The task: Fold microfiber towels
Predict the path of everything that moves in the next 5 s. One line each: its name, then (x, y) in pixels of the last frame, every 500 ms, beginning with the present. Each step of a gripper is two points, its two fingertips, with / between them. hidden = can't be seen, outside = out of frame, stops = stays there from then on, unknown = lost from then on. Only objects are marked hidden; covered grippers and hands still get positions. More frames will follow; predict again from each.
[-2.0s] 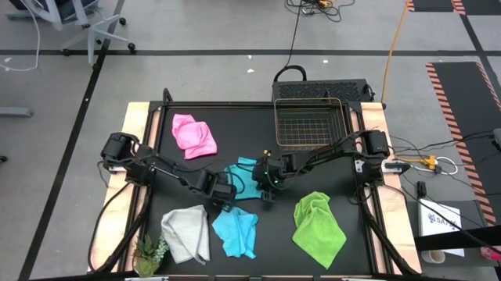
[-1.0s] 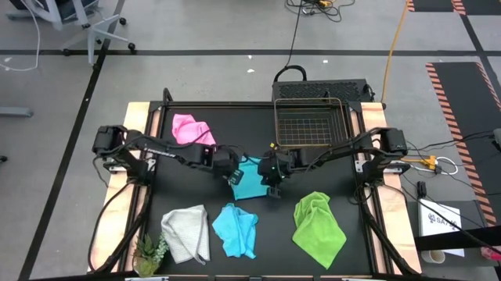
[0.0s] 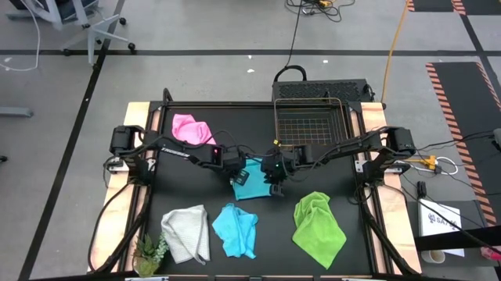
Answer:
folded teal towel: (250, 178) (252, 176) (252, 172) (252, 165) (252, 163) (252, 163) (252, 163) (252, 163) (257, 173) (259, 179) (258, 180)
robot's left gripper: (233, 172)/(238, 175) (237, 170)/(238, 170) (239, 160)/(240, 160) (245, 150)/(245, 150) (240, 148)/(245, 152) (235, 148)/(240, 152) (237, 152)/(242, 156) (242, 160)/(246, 163) (250, 180)/(250, 180) (255, 186)/(255, 187) (253, 187)/(253, 187)
robot's right gripper: (264, 182)/(264, 179) (264, 182)/(264, 179) (265, 183)/(265, 179) (265, 183)/(266, 180) (267, 183)/(267, 180) (268, 183)/(269, 180) (268, 184)/(270, 181) (257, 183)/(258, 182) (267, 174)/(267, 173) (280, 180)/(281, 177) (278, 186)/(281, 182)

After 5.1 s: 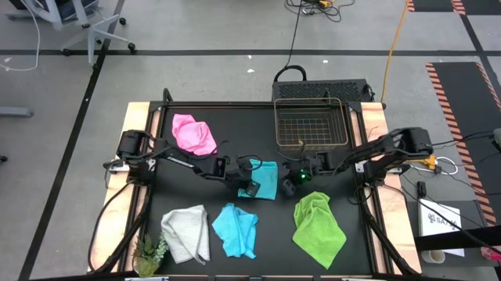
folded teal towel: (258, 180) (258, 180) (262, 180) (263, 180) (262, 182) (270, 161) (281, 136) (287, 119) (291, 109) (299, 108) (292, 112)
robot's left gripper: (253, 187)/(253, 187) (253, 186)/(255, 188) (258, 190)/(260, 191) (257, 190)/(259, 191) (250, 177)/(253, 179) (244, 165)/(247, 167) stops
robot's right gripper: (277, 186)/(281, 182) (273, 187)/(277, 182) (270, 184)/(273, 182) (273, 184)/(273, 184) (273, 185)/(273, 185) (264, 173)/(264, 173) (281, 127)/(281, 127) (298, 113)/(298, 113) (296, 105)/(296, 105) (301, 103)/(301, 103) (298, 109)/(298, 109)

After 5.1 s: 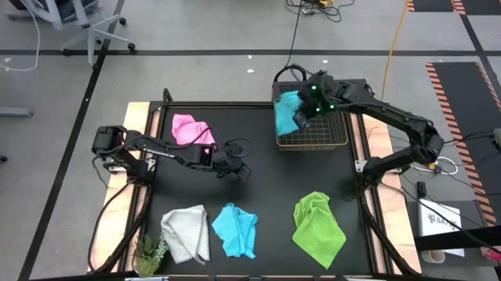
folded teal towel: (290, 112) (292, 120) (294, 128) (297, 133) (300, 133) (301, 134) (302, 135) (302, 136) (303, 140) stops
robot's right gripper: (296, 113)/(296, 113) (294, 118)/(294, 118) (292, 127)/(292, 127) (304, 131)/(304, 131) (309, 132)/(310, 131) (316, 132)/(320, 128) (307, 132)/(310, 128) (309, 137)/(309, 136) (306, 128)/(306, 127) (309, 123)/(309, 123) (298, 156)/(298, 156)

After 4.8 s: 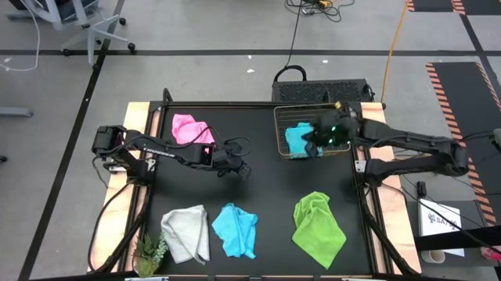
folded teal towel: (303, 140) (303, 140) (302, 129) (303, 126) (303, 124) stops
wire basket: (312, 131) (312, 131) (310, 119) (311, 117) (312, 115) stops
robot's left gripper: (244, 162)/(246, 164) (244, 162)/(246, 164) (244, 164)/(246, 165) (244, 164)/(246, 166) (244, 164)/(246, 166) (241, 167)/(243, 169) (233, 154)/(235, 156) (211, 155)/(214, 157) (200, 152)/(203, 153) (192, 164)/(195, 166) (193, 162)/(198, 165)
robot's right gripper: (300, 139)/(301, 139) (304, 161)/(304, 161) (307, 146)/(307, 146) (317, 136)/(317, 136) (308, 148)/(308, 148) (296, 155)/(296, 155) (304, 157)/(304, 157) (298, 163)/(298, 163) (289, 157)/(289, 157) stops

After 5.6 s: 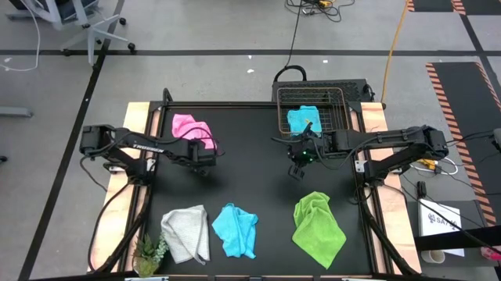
pink towel: (193, 137) (193, 137) (193, 137) (193, 136) (193, 136) (193, 136) (193, 136) (193, 136) (203, 136) (227, 135) (242, 134)
robot's left gripper: (189, 157)/(196, 162) (187, 156)/(194, 162) (192, 160)/(192, 160) (190, 157)/(193, 160) (188, 156)/(195, 161) (189, 153)/(195, 159) (184, 153)/(190, 158) (186, 155)/(189, 158) (200, 157)/(200, 157) (219, 129)/(219, 129) (220, 99)/(220, 99)

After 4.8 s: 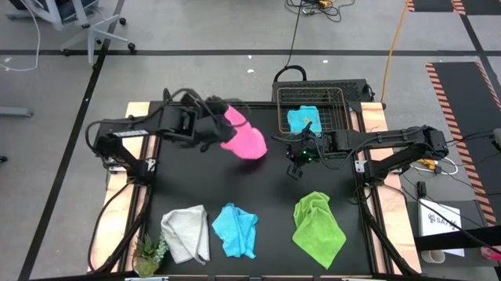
pink towel: (242, 135) (242, 133) (241, 131) (248, 129) (254, 127) (261, 126) (261, 128) (259, 128) (258, 133) (259, 143) (259, 153)
robot's left gripper: (221, 103)/(221, 103) (224, 102)/(224, 102) (231, 101)/(231, 101) (241, 102)/(241, 102) (249, 101)/(250, 101) (263, 102)/(263, 102) (258, 105)/(258, 105) (257, 103)/(257, 103) (258, 111)/(258, 111) (249, 132)/(249, 132) (251, 141)/(251, 141)
robot's right gripper: (286, 156)/(286, 156) (275, 154)/(275, 154) (273, 153)/(273, 153) (264, 154)/(264, 154) (267, 159)/(267, 159) (264, 156)/(265, 155) (264, 156)/(265, 154) (252, 160)/(253, 158) (251, 146)/(252, 143) (261, 130)/(263, 127) (259, 139)/(260, 136)

